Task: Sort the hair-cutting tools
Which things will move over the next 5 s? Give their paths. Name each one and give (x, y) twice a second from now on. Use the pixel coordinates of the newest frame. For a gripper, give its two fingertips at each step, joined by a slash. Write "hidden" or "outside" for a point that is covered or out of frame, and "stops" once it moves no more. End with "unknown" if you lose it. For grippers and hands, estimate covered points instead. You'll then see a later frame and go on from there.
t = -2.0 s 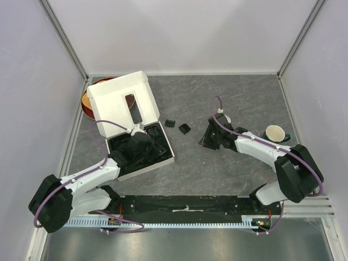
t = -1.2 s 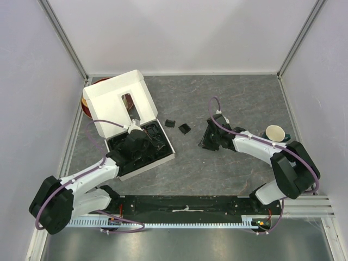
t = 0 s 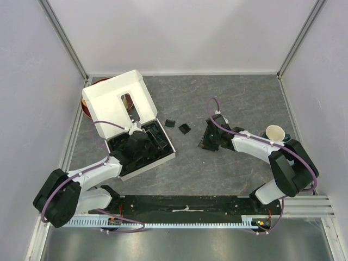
black comb guard: (185, 128) hidden hidden hidden hidden (185, 128) (185, 128) (183, 128) (182, 124) (181, 121) (176, 118)
robot's left gripper: (159, 148)/(166, 143) (148, 150)/(154, 145) (138, 150)/(145, 146) (139, 148)/(146, 143) (139, 140)/(149, 135) (140, 140)/(153, 134) (138, 139)/(150, 133) (136, 139)/(149, 133) (137, 139)/(150, 133) (153, 135)/(162, 132) (166, 125)/(174, 125)
robot's right gripper: (199, 146)/(203, 147) (177, 141)/(179, 141) (164, 147)/(164, 147) (164, 145)/(164, 145) (171, 121)/(182, 122) (180, 117)/(193, 125) (180, 121)/(190, 130) (182, 124)/(189, 131) (182, 125)/(188, 130) (180, 113)/(186, 120) (174, 117)/(180, 124)

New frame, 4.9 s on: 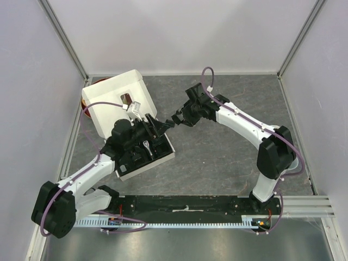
black comb guard: (177, 119) (171, 118) (170, 120) (160, 126) (151, 133) (153, 139) (153, 139) (155, 139) stops
robot's left gripper: (162, 126)/(170, 125) (169, 125)/(174, 124) (171, 122)/(173, 122) (170, 122)/(170, 122) (155, 132)/(155, 132) (156, 138)/(156, 138) (157, 139)/(157, 139) (153, 141)/(159, 137) (150, 138)/(152, 136) stops
robot's right gripper: (176, 115)/(182, 122) (172, 114)/(177, 122) (171, 117)/(177, 124) (169, 115)/(181, 129) (177, 128)/(191, 134) (176, 131)/(190, 136) (175, 134)/(189, 139) (176, 134)/(188, 139) (171, 130)/(177, 131) (155, 139)/(155, 139) (156, 139)/(156, 139)

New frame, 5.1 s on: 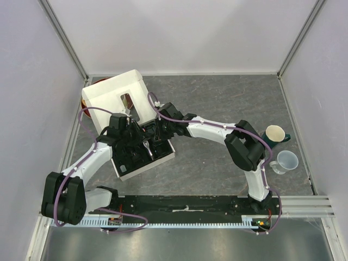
black comb guard: hidden hidden hidden hidden (170, 123) (170, 123) (170, 123) (170, 123) (175, 125) (176, 121) (175, 117)
robot's left gripper: (148, 138)/(150, 136) (148, 139)/(150, 137) (149, 140)/(151, 139) (150, 141)/(152, 139) (145, 137)/(148, 135) (136, 139)/(149, 131) (136, 139)/(149, 131) (136, 139)/(149, 132) (137, 139)/(150, 132) (149, 133)/(159, 130) (168, 123)/(176, 124)
robot's right gripper: (156, 139)/(156, 139) (158, 134)/(158, 134) (160, 137)/(160, 137) (161, 136)/(162, 136) (166, 118)/(183, 118) (171, 120)/(187, 122) (164, 120)/(180, 121) (169, 122)/(182, 122) (173, 121)/(181, 122) (174, 116)/(182, 119) (173, 113)/(180, 119)

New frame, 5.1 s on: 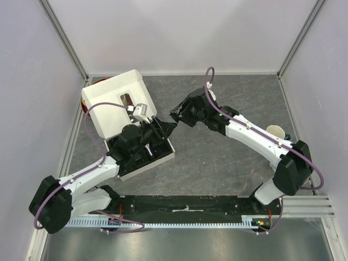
black comb guard: (175, 116) (174, 114) (166, 116) (157, 119) (148, 123) (148, 125) (149, 126) (150, 127) stops
robot's left gripper: (169, 123)/(176, 123) (172, 116)/(178, 116) (175, 115)/(175, 115) (162, 114)/(162, 114) (148, 123)/(148, 123) (151, 127)/(151, 127) (152, 127)/(152, 127) (153, 127)/(153, 127) (151, 129)/(154, 126) (147, 125)/(149, 123) (151, 129)/(152, 128)
robot's right gripper: (173, 111)/(180, 118) (172, 108)/(179, 115) (171, 108)/(178, 115) (179, 106)/(192, 116) (181, 114)/(195, 121) (181, 121)/(194, 128) stops

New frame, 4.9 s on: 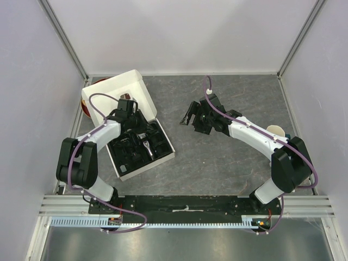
white hair clipper box: (129, 125) (130, 124) (130, 124) (130, 124) (130, 124) (134, 122) (147, 121) (165, 123) (169, 122) stops
black comb guard: (157, 138) (158, 137) (158, 137) (158, 137) (158, 137) (162, 133) (173, 137) (185, 143) (187, 143) stops
black comb guard: (152, 128) (153, 127) (153, 127) (153, 127) (153, 127) (156, 124) (169, 126) (184, 131) (188, 131) stops
robot's left gripper: (151, 129)/(152, 128) (152, 130)/(153, 129) (147, 120)/(152, 118) (112, 140)/(115, 137) (104, 159)/(104, 159) (118, 158)/(118, 158) (128, 153)/(128, 153) (136, 144)/(137, 144) (133, 140)/(136, 137) (135, 120)/(138, 117) (144, 113)/(146, 110)
robot's right gripper: (181, 123)/(195, 129) (181, 124)/(195, 130) (181, 124)/(195, 130) (182, 133)/(195, 136) (178, 135)/(192, 138) (176, 136)/(189, 138) (186, 141)/(199, 143) (196, 151)/(211, 153) (204, 128)/(218, 134) (208, 120)/(216, 126) (197, 112)/(203, 117)

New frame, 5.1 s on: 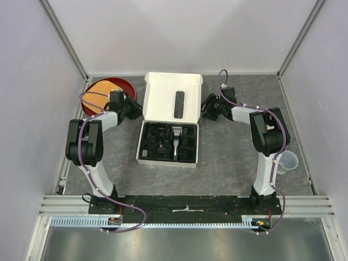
white hair clipper box: (170, 120) (170, 123) (169, 133) (169, 135) (169, 136) (168, 142) (167, 144) (167, 146) stops
robot's left gripper: (144, 112)/(146, 109) (142, 111)/(145, 108) (141, 116)/(144, 113) (140, 121)/(143, 118) (140, 123)/(143, 120) (140, 125)/(143, 123) (137, 128)/(139, 126) (131, 132)/(136, 127) (132, 137)/(139, 131) (134, 144)/(138, 140) (141, 133)/(145, 130)
robot's right gripper: (196, 111)/(202, 116) (194, 105)/(199, 109) (193, 106)/(197, 109) (199, 110)/(206, 113) (206, 119)/(213, 122) (201, 127)/(207, 128) (206, 122)/(214, 124) (185, 131)/(194, 131) (192, 134)/(202, 134) (205, 139)/(214, 139) (203, 133)/(211, 133)

